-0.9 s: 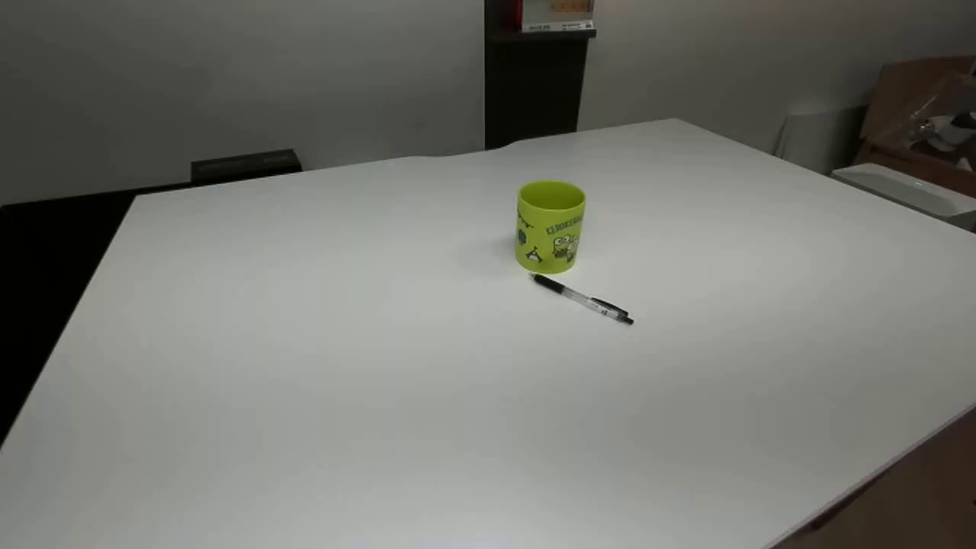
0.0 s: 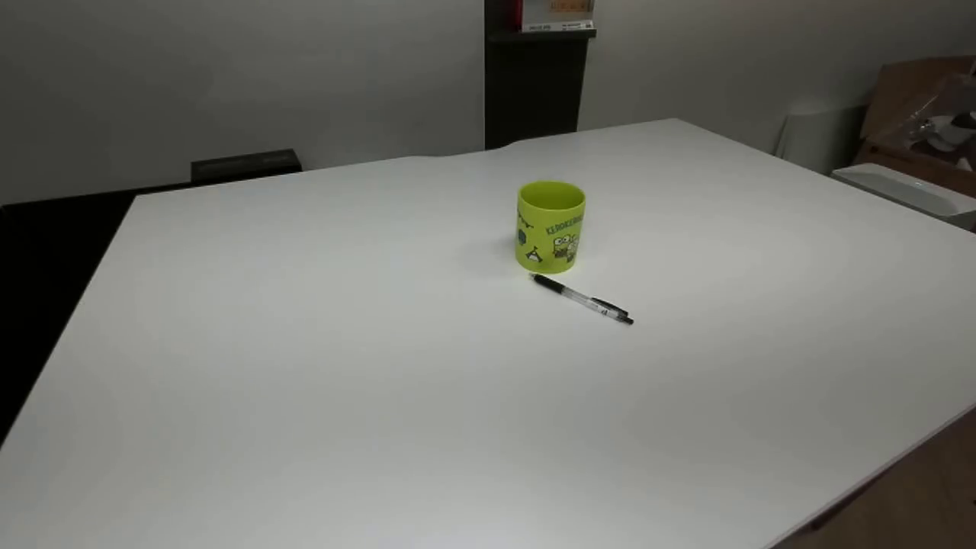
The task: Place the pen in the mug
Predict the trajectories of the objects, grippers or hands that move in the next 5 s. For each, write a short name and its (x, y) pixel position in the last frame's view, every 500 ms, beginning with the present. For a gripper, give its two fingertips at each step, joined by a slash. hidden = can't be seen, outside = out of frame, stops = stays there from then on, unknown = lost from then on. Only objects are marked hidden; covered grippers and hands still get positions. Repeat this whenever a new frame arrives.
gripper: outside outside outside (767, 42)/(733, 80) (730, 68)/(693, 104) (698, 131)/(659, 168) (656, 208)/(621, 247) (626, 231)/(593, 273) (622, 239)/(591, 282) (610, 250)/(576, 294) (611, 266)/(576, 308)

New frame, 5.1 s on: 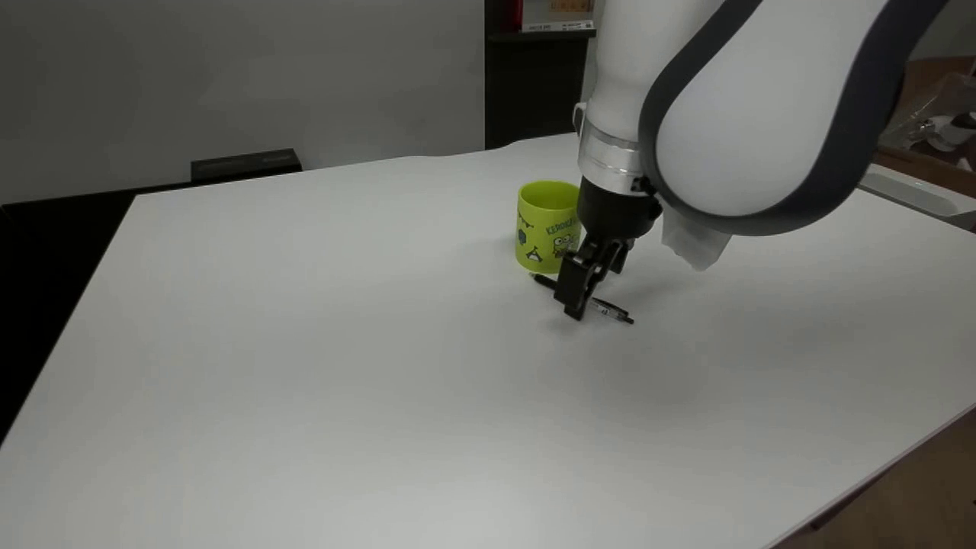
black and clear pen: (583, 299) (583, 299) (580, 302) (576, 292) (609, 202) (674, 105) (671, 99) (673, 117) (669, 137) (633, 156) (603, 164)
gripper: (610, 270)/(575, 313) (589, 293)/(565, 320) (573, 297)/(567, 303) (570, 294)/(564, 299) (599, 203)/(592, 207) (667, 100)/(659, 101) (654, 115)/(646, 115) (667, 129)/(658, 129) (664, 149)/(655, 150) (629, 167)/(620, 168) (599, 176)/(590, 176)

